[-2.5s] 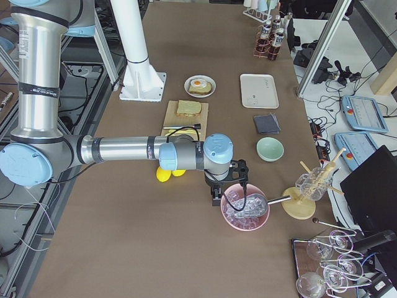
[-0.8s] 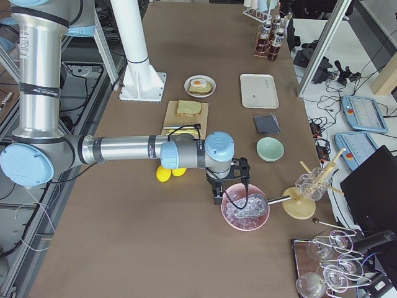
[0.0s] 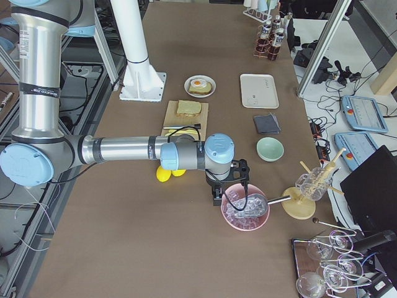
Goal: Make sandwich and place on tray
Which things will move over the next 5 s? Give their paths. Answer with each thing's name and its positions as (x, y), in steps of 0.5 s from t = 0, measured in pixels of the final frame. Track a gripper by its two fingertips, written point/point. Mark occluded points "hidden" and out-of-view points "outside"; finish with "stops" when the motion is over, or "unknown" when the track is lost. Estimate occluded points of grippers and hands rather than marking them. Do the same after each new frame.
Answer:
robot's left gripper: outside outside outside outside outside outside outside outside/(220, 1) (225, 4)/(223, 8) (221, 11)/(220, 10) (217, 12)/(217, 10)
robot's right gripper: (214, 179)/(216, 201) (214, 179)/(216, 201) (214, 179)/(216, 201) (214, 180)/(215, 201) (213, 180)/(214, 201) (213, 180)/(214, 201) (213, 180)/(214, 201) (215, 176)/(218, 197) (217, 158)/(222, 179) (219, 143)/(222, 163) (218, 138)/(222, 158)

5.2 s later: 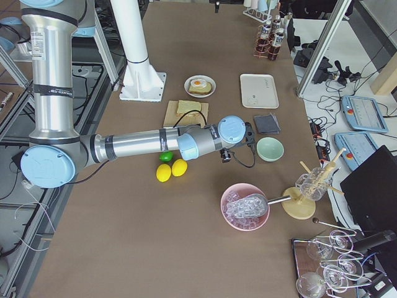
robot's left gripper: (215, 13)/(216, 10) (212, 15)/(214, 11) (213, 16)/(215, 12) (219, 19)/(219, 15) (226, 21)/(226, 19) (231, 23)/(230, 23) (230, 26)/(230, 26) (217, 33)/(220, 32) (208, 33)/(211, 31) (206, 33)/(210, 30) (205, 33)/(208, 31)
robot's right gripper: (218, 135)/(222, 155) (223, 124)/(229, 143) (230, 117)/(237, 135) (230, 112)/(238, 129) (234, 103)/(242, 120) (233, 92)/(238, 109) (230, 87)/(234, 104) (230, 84)/(231, 101) (222, 83)/(222, 99) (207, 86)/(205, 102) (191, 100)/(190, 115)

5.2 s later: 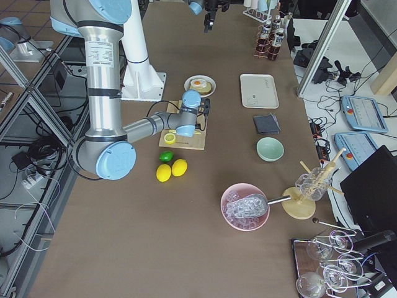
plain bread slice: (189, 108) (189, 108) (189, 108) (189, 108) hidden hidden (200, 88) (200, 87) (200, 86) stops
robot's right gripper: (188, 103)/(186, 117) (184, 106)/(184, 120) (185, 107)/(185, 118) (186, 108)/(186, 117) (188, 111)/(188, 112) (192, 103)/(192, 103) (196, 86)/(196, 86) (195, 77)/(195, 77) (197, 79)/(197, 79) (200, 85)/(200, 85) (204, 80)/(203, 87)

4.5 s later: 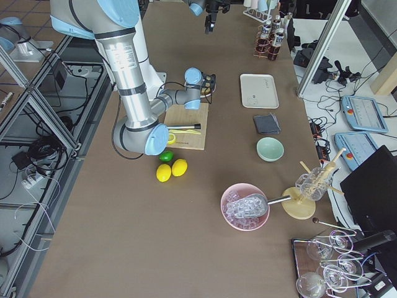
robot's left gripper: (205, 34)/(209, 32) (206, 35)/(209, 32) (205, 39)/(208, 37) (198, 50)/(199, 50) (193, 62)/(194, 63) (197, 68)/(198, 69) (199, 73)/(200, 74) stops
robot's right gripper: (201, 85)/(200, 85) (204, 78)/(203, 87) (208, 67)/(206, 83) (211, 69)/(209, 86) (212, 73)/(210, 90) (212, 75)/(210, 91) stops

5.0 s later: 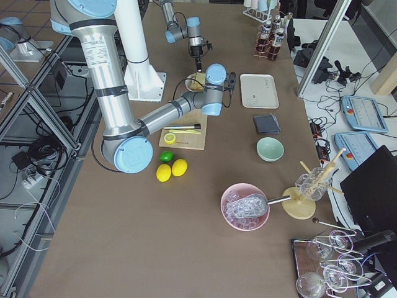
plain bread slice: (199, 79) (218, 77) (235, 75) (248, 76) (261, 77) (262, 80) (262, 82) stops
white round plate: (200, 84) (217, 81) (234, 80) (246, 81) (258, 82) (259, 86) stops
bread slice with egg: (200, 85) (217, 83) (234, 81) (247, 82) (260, 83) (261, 86) (261, 88) stops
robot's left gripper: (198, 76)/(199, 76) (208, 72)/(208, 72) (222, 71)/(222, 71) (238, 74)/(238, 74) (245, 75)/(246, 75) (245, 78)/(246, 78) (244, 81)/(244, 81) (243, 81)/(247, 81) (240, 75)/(248, 77) (234, 69)/(242, 70) (227, 55)/(235, 55)
robot's right gripper: (211, 76)/(210, 93) (217, 77)/(215, 94) (226, 81)/(224, 98) (232, 82)/(229, 99) (236, 82)/(233, 99) (237, 82)/(234, 99) (238, 83)/(235, 100) (239, 83)/(236, 100) (239, 83)/(236, 100) stops

